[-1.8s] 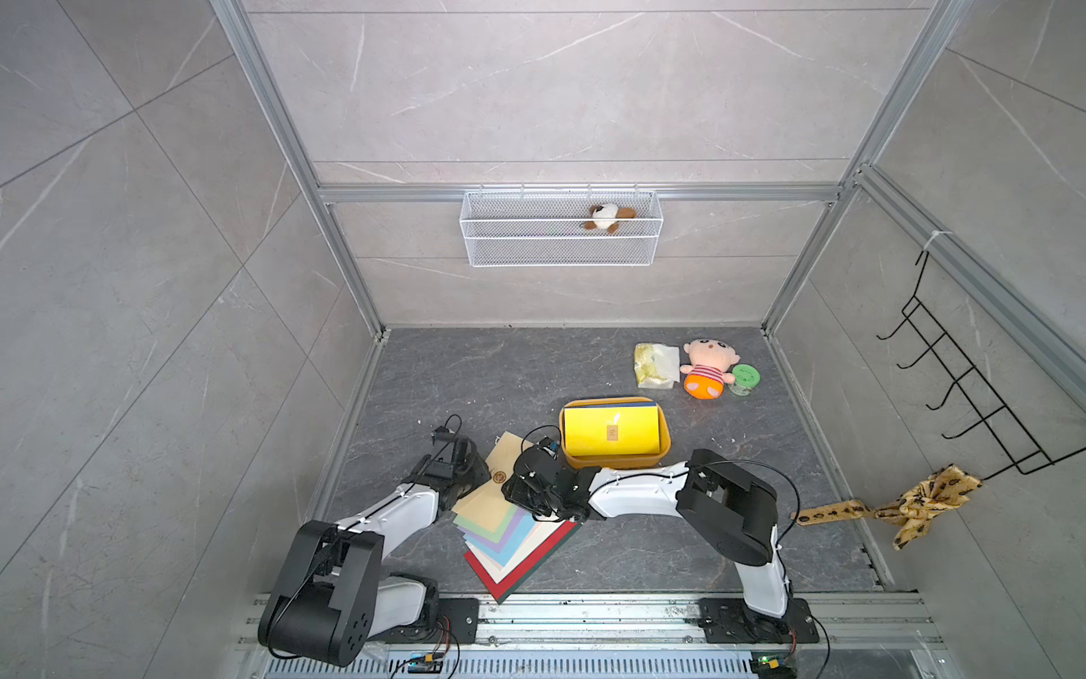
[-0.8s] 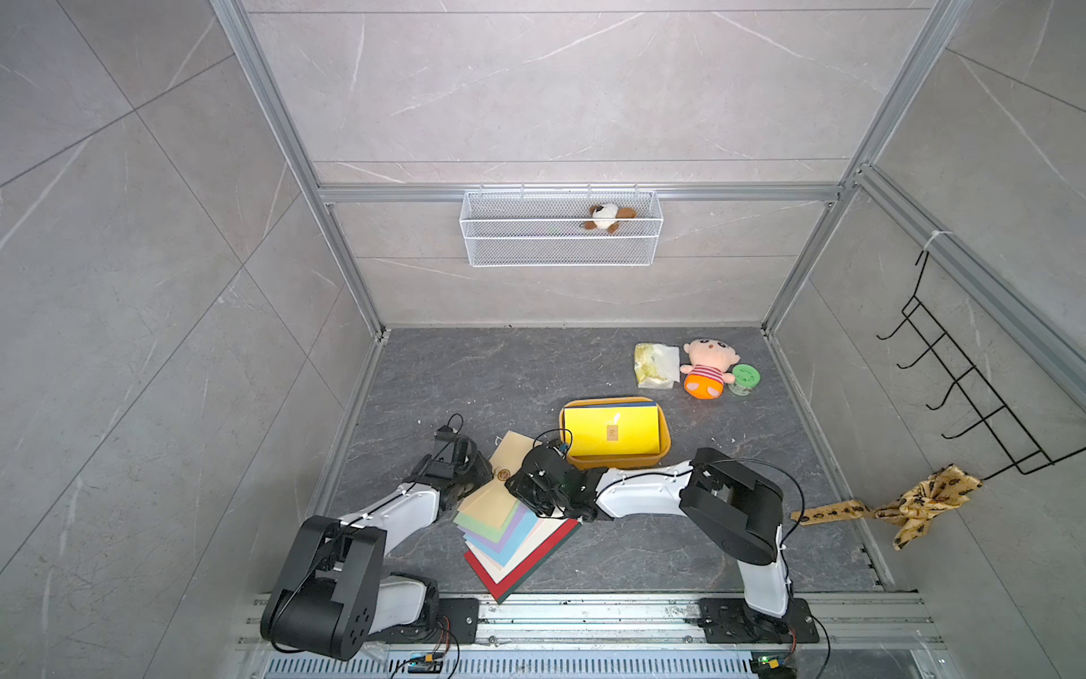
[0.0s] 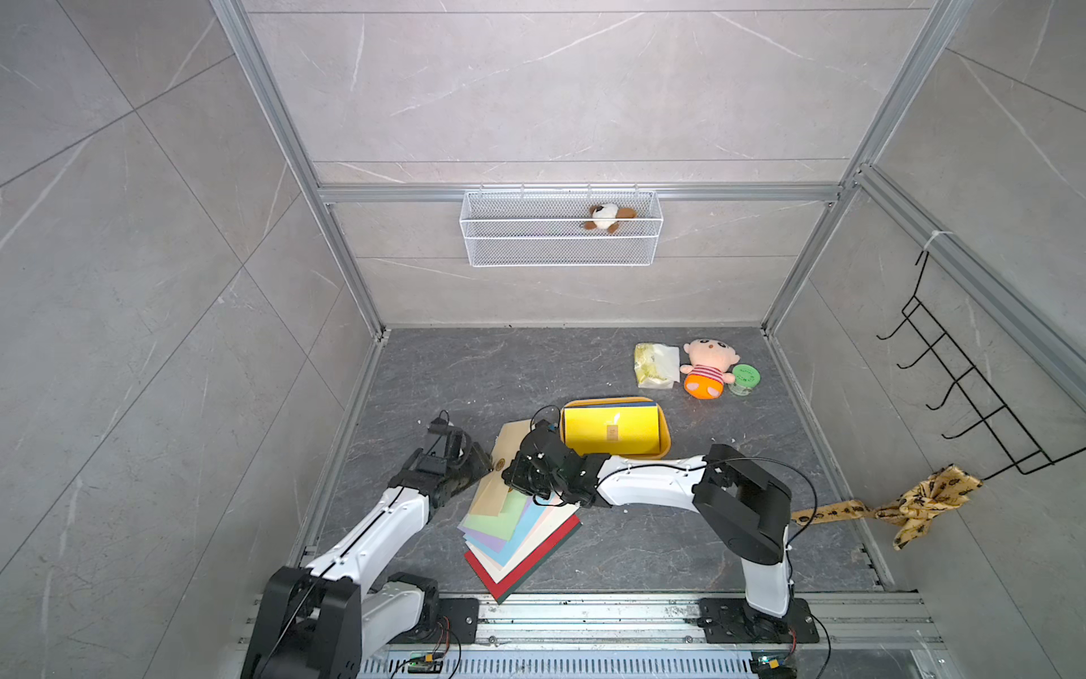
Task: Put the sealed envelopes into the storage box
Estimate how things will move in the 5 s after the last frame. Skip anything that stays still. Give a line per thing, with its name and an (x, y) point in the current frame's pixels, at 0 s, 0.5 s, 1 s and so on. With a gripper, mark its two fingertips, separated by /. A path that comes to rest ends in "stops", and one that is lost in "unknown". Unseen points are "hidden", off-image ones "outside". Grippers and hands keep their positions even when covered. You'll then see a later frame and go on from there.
tan envelope: (504, 469) (520, 452) (536, 436) (552, 417) (578, 393) (618, 391) (622, 410) (620, 416) (614, 419) (611, 431) (611, 433)
robot's left gripper: (472, 461)/(490, 448) (503, 419)/(518, 417) (523, 430)/(528, 433) (527, 436)/(527, 436) (557, 394)/(557, 394) (623, 392)/(623, 392) (620, 414)/(620, 414) (619, 414)/(619, 414) (609, 416)/(609, 416) (609, 412)/(611, 420) (601, 379)/(609, 395)
robot's right gripper: (504, 472)/(505, 473) (544, 429)/(545, 429) (551, 449)/(552, 448) (554, 444)/(557, 442) (652, 425)/(669, 425) (693, 453)/(717, 456) stops

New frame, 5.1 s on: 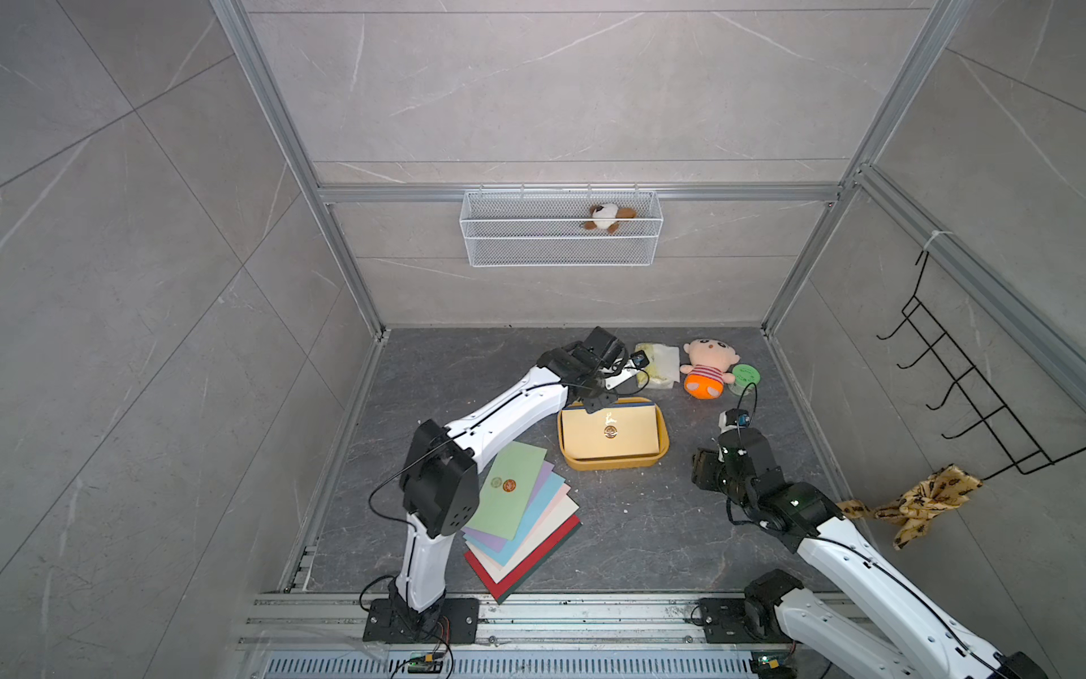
robot's left gripper: (594, 374)/(603, 389) (474, 425)/(494, 418) (482, 482)/(493, 476) (483, 484)/(493, 479) (486, 480)/(494, 476) stops
robot's right gripper: (692, 454)/(721, 459) (634, 450)/(657, 457) (519, 482)/(537, 485) (512, 477)/(530, 481) (518, 480)/(536, 485) (520, 480)/(539, 486) (520, 478)/(539, 486) (509, 469)/(522, 475) (508, 474)/(523, 482) (507, 471)/(515, 476) (511, 473)/(512, 474)

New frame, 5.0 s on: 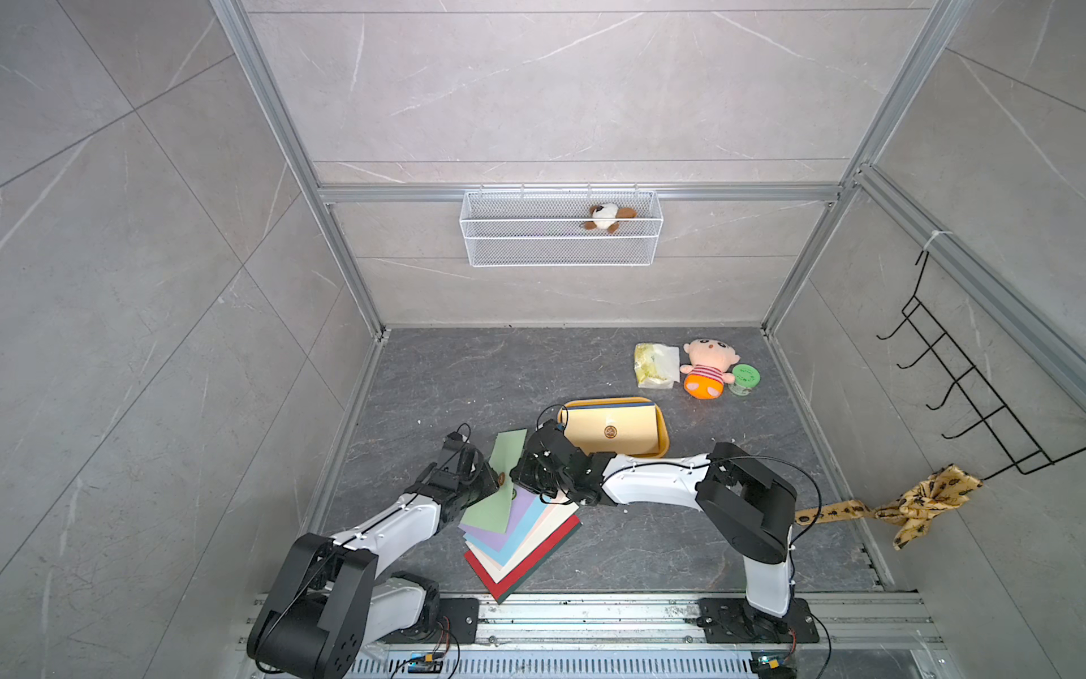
light green envelope: (499, 482) (507, 458) (538, 435) (541, 438) (540, 423) (576, 400) (623, 399) (613, 418) (607, 433) stops
robot's left gripper: (490, 478)/(499, 473) (478, 459)/(497, 448) (492, 427)/(514, 422) (523, 432)/(532, 434) (530, 435)/(530, 435) (573, 386)/(573, 386) (626, 395)/(626, 395) (621, 412)/(621, 412) (613, 421)/(614, 425) (583, 380)/(595, 394) (484, 465)/(505, 459)
robot's right gripper: (511, 473)/(512, 474) (517, 457)/(518, 457) (559, 431)/(559, 431) (566, 435)/(567, 435) (571, 433)/(576, 431) (663, 418)/(680, 420) (701, 432)/(719, 438) (700, 434)/(717, 439) (699, 435)/(716, 441) (697, 439)/(714, 445) (613, 476)/(627, 483)

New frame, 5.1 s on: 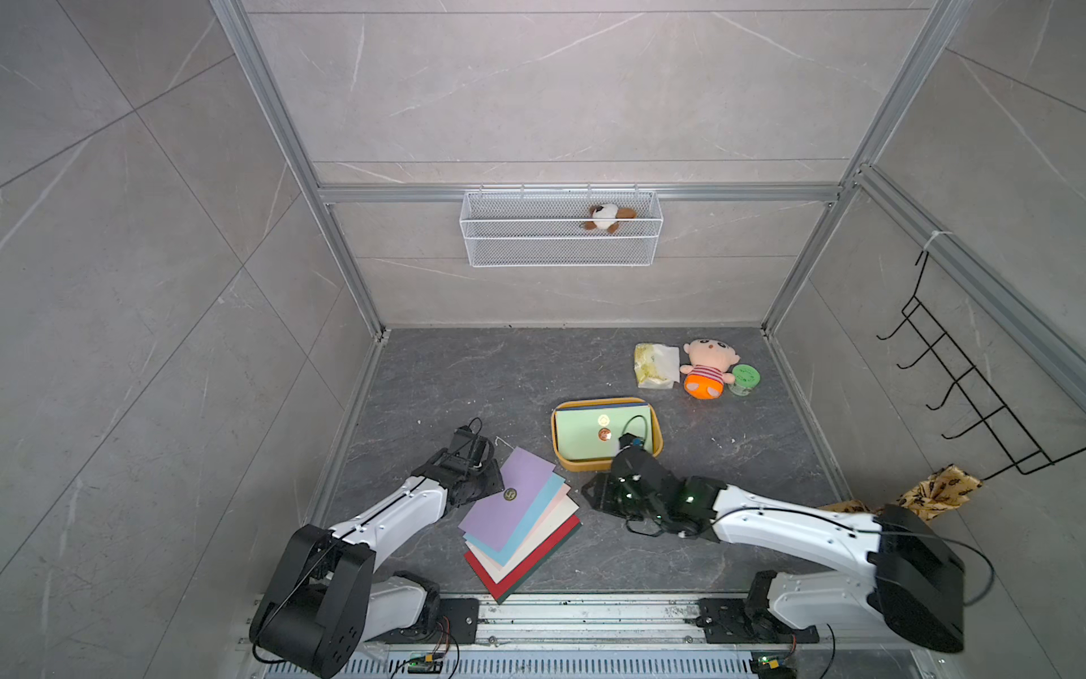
purple envelope: (507, 497) (507, 497) (507, 497) (509, 493) (509, 491) (507, 485) (511, 489) (516, 449) (535, 446) (544, 450) (547, 448)
robot's left gripper: (483, 481)/(502, 474) (494, 485)/(505, 479) (494, 485)/(505, 478) (495, 482)/(505, 476) (496, 479)/(505, 473) (497, 478)/(506, 472) (498, 481)/(506, 475) (489, 449)/(507, 441) (515, 440)/(529, 441) (523, 448)/(529, 450) (526, 449)/(532, 453)
robot's right gripper: (576, 491)/(593, 496) (514, 502)/(531, 507) (517, 501)/(534, 507) (514, 498)/(529, 508) (513, 495)/(527, 504) (506, 480)/(519, 489) (511, 490)/(512, 491) (516, 455)/(517, 455) (547, 456)/(547, 456) (556, 459)/(556, 458) (564, 455)/(564, 455)

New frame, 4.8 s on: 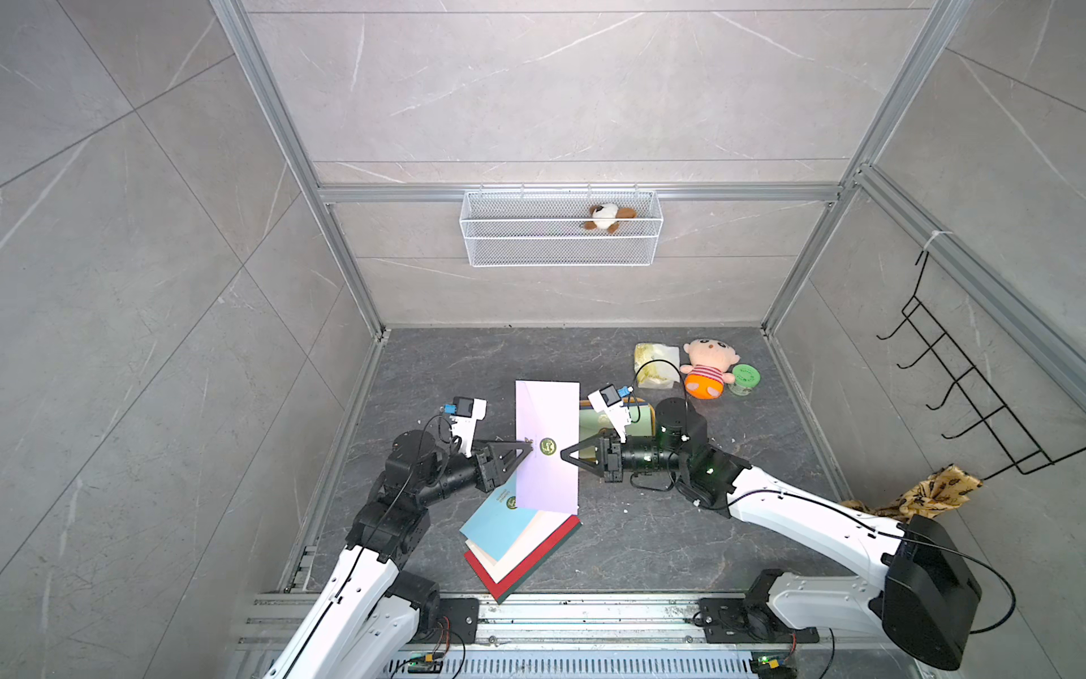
purple envelope: (546, 446) (550, 452) (551, 448) (579, 430) (606, 412) (604, 418) (600, 431) stops
robot's left gripper: (521, 447)/(529, 450) (531, 454)/(536, 458) (535, 448)/(535, 448) (570, 387)/(570, 387) (612, 394)/(612, 394) (605, 412)/(605, 412) (601, 407)/(604, 417) (579, 376)/(590, 390) (478, 460)/(502, 452) (491, 479)/(505, 472) (495, 488)/(506, 483)
robot's right gripper: (561, 455)/(562, 455) (567, 457)/(567, 457) (578, 451)/(582, 447) (665, 429)/(676, 431) (684, 443)/(695, 446) (684, 447)/(695, 450) (680, 450)/(690, 453) (676, 450)/(687, 454) (601, 482)/(613, 486) (533, 502)/(547, 507) (531, 498)/(545, 503)

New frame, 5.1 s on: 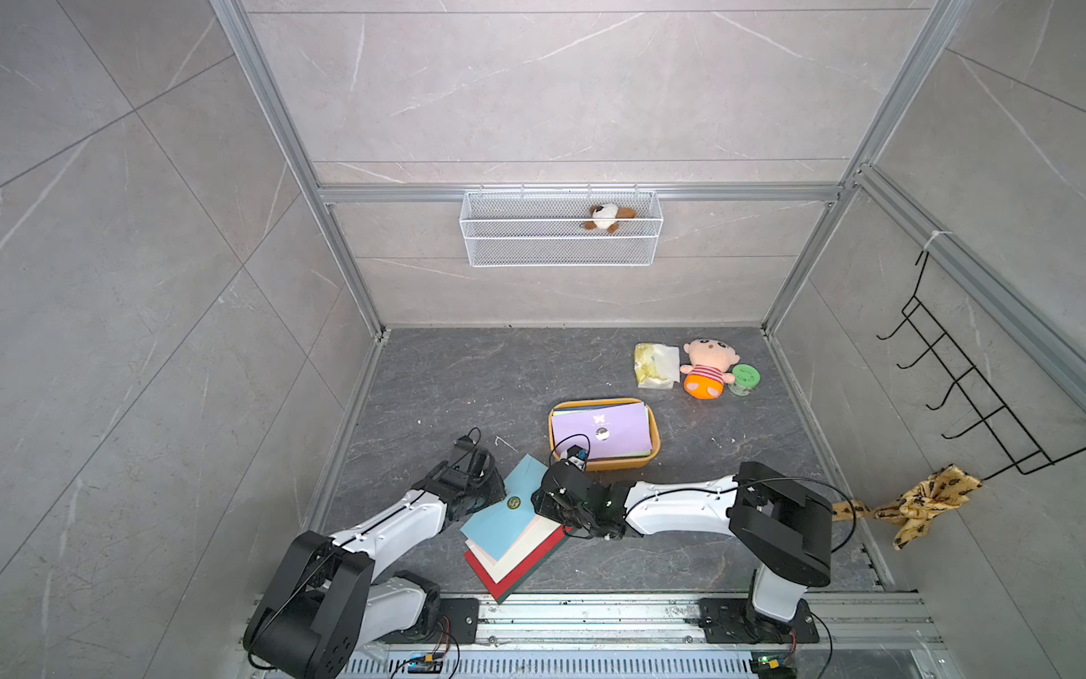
robot's left gripper: (495, 487)/(506, 482) (499, 484)/(507, 480) (502, 483)/(507, 480) (502, 483)/(507, 480) (502, 483)/(507, 480) (503, 483)/(507, 481) (504, 483)/(507, 482) (505, 484)/(508, 482) (506, 493)/(512, 490) (511, 500)/(519, 496) (514, 500)/(521, 496)

